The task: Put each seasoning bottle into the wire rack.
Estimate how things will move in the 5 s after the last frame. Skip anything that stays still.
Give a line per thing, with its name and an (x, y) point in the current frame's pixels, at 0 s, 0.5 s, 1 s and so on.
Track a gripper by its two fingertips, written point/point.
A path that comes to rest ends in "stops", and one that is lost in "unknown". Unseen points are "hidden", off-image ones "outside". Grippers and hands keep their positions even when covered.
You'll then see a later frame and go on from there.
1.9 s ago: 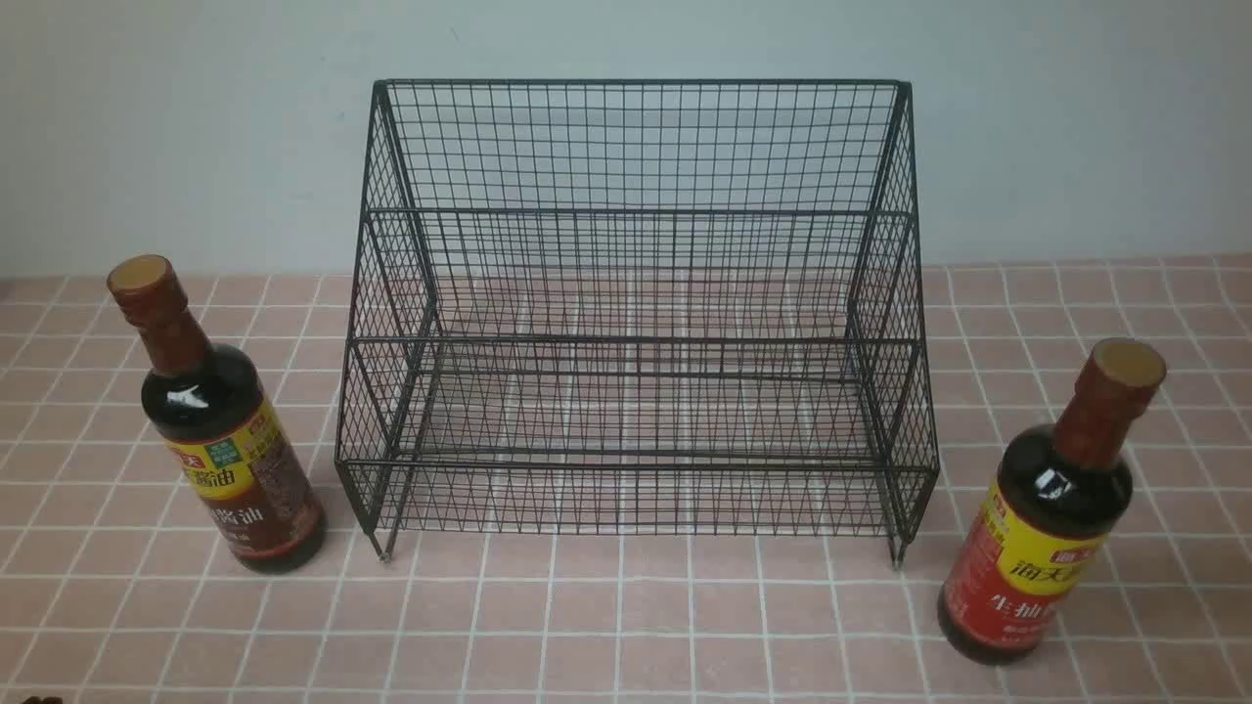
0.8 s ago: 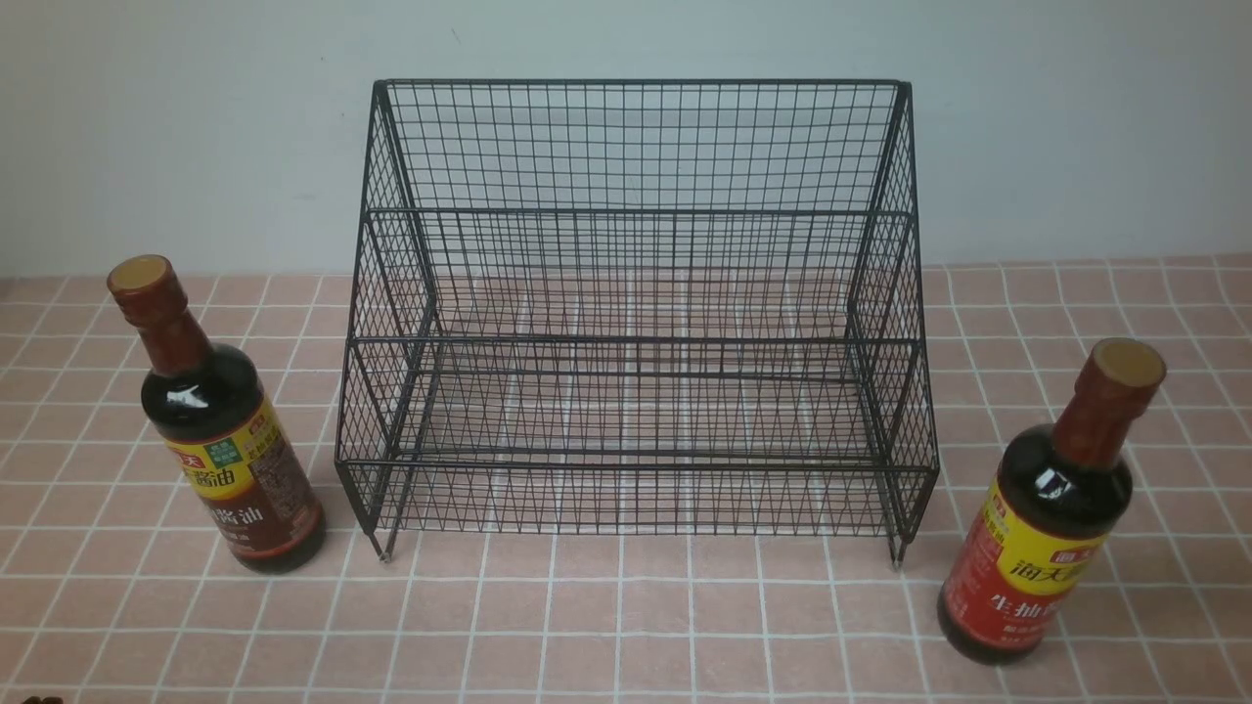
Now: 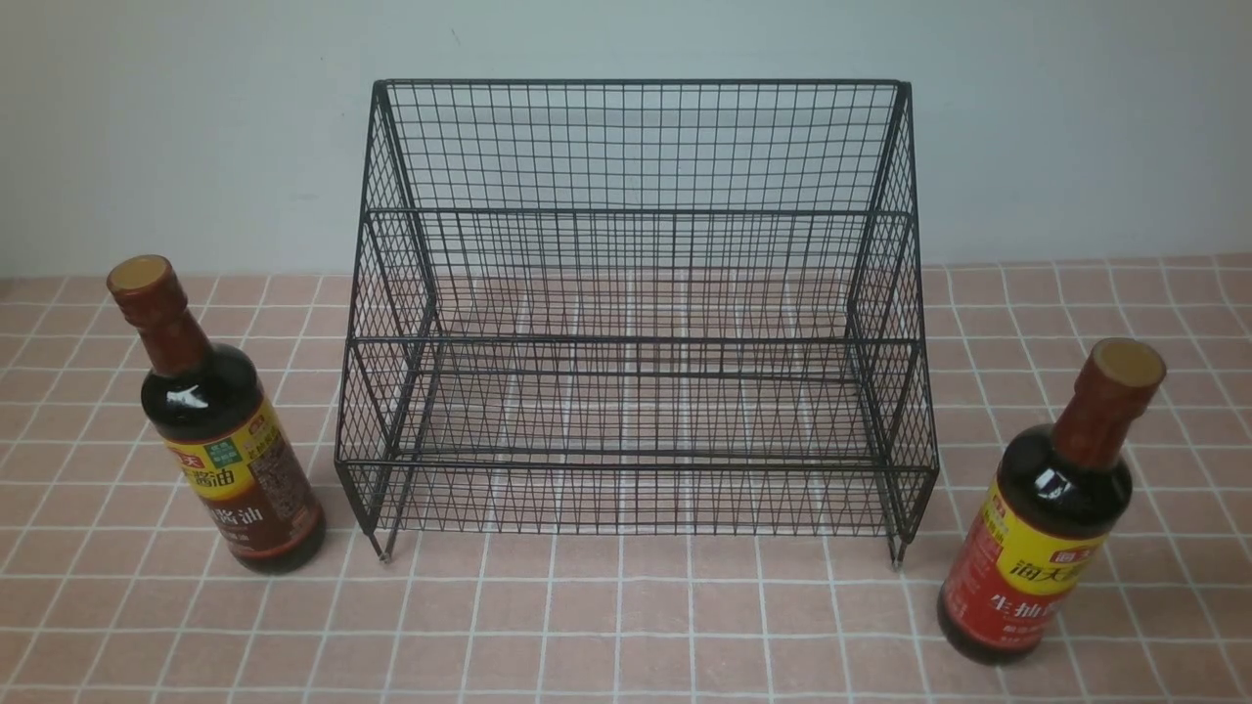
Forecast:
brown-label soy sauce bottle: (221, 428) (221, 428) (221, 428) (221, 428) (221, 428) (219, 432) (157, 307) (274, 175) (438, 164) (479, 237) (480, 286)
left gripper: outside outside (39, 340)/(149, 346) (77, 321)/(181, 318) (114, 301)/(214, 291) (141, 299)/(218, 288) (65, 133)/(137, 127) (198, 9)/(271, 7) (396, 14)/(467, 12) (434, 70)/(501, 66) (427, 119)/(500, 118)

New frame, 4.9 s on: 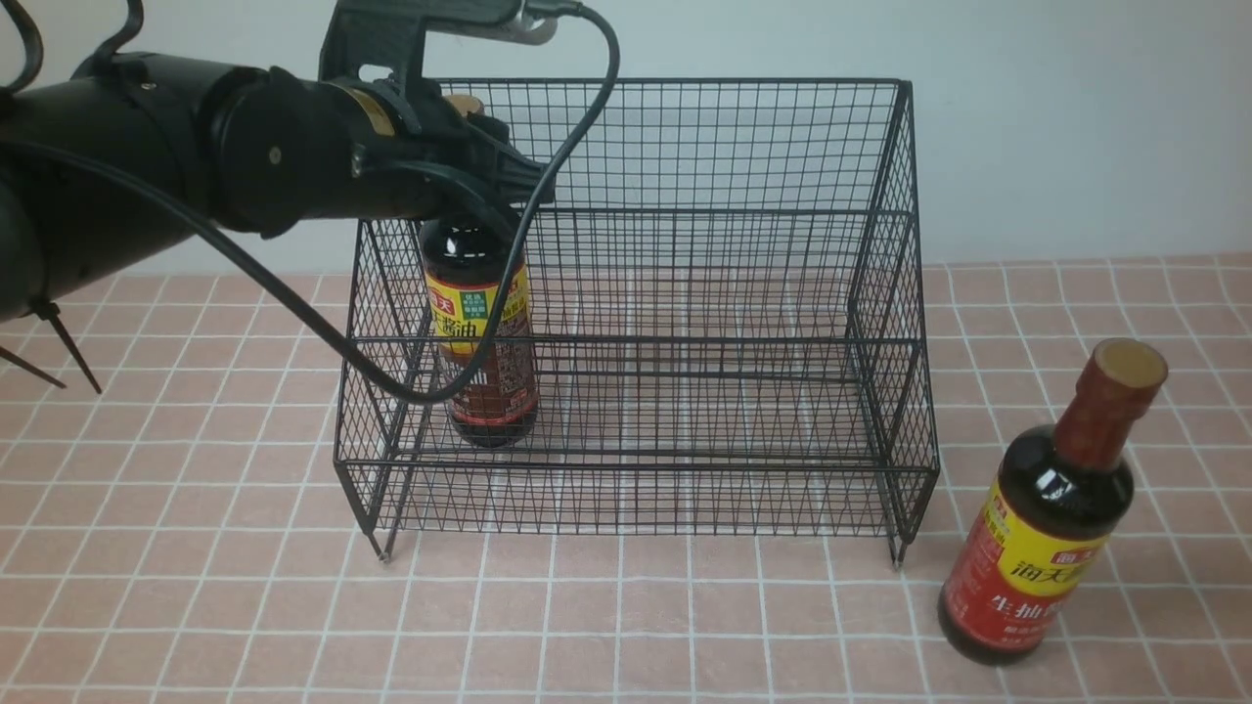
left gripper: (434, 129)/(501, 127) (399, 79)/(497, 80) outside outside outside (53, 686)/(80, 686) (73, 697)/(94, 697) stops

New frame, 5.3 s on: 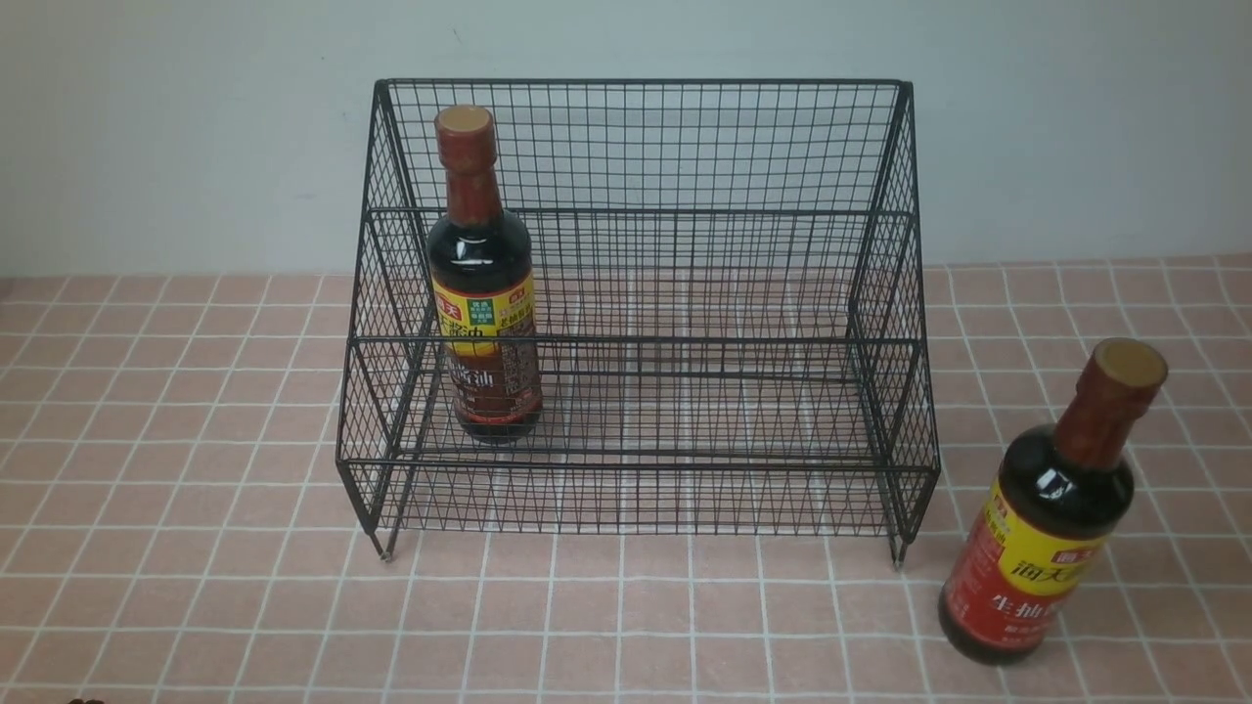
red-label soy sauce bottle: (1049, 510) (1049, 510) (1049, 510) (1049, 510) (1050, 508) (1071, 403) (1104, 232) (1056, 40) (905, 4) (828, 51) (807, 123)
right gripper: outside outside (1115, 438)/(1236, 411) (1070, 428)/(1182, 405) (1029, 412)/(1122, 392) (1042, 284)/(1122, 265) (1087, 83)/(1159, 65) outside outside outside (768, 2)/(794, 2)

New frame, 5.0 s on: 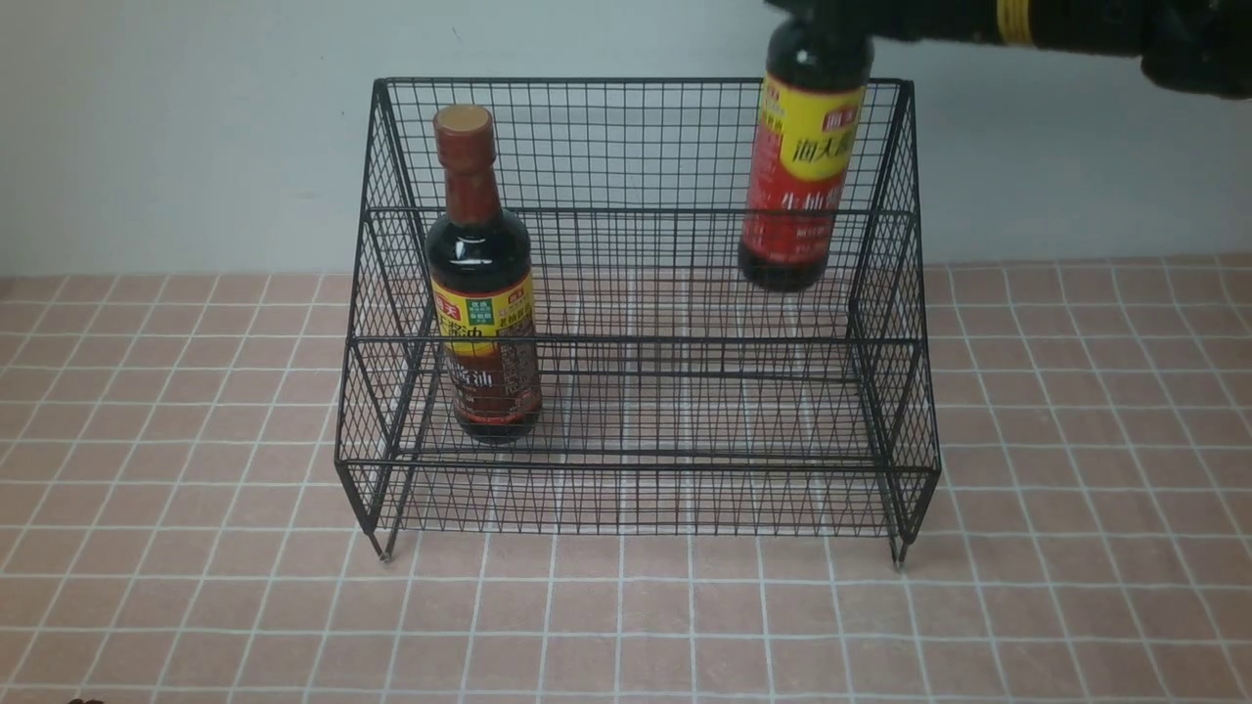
red-label soy sauce bottle: (808, 121) (797, 155) (785, 185) (763, 196) (749, 204) (753, 205) (757, 208) (753, 219) stops
right gripper: (769, 0)/(794, 0) (756, 38)/(783, 29) (743, 73)/(771, 57) (728, 93)/(758, 71) (716, 108)/(747, 81) (712, 114)/(742, 84) (708, 117)/(738, 83) (704, 102)/(741, 61) (712, 64)/(756, 31) (736, 0)/(777, 0) outside

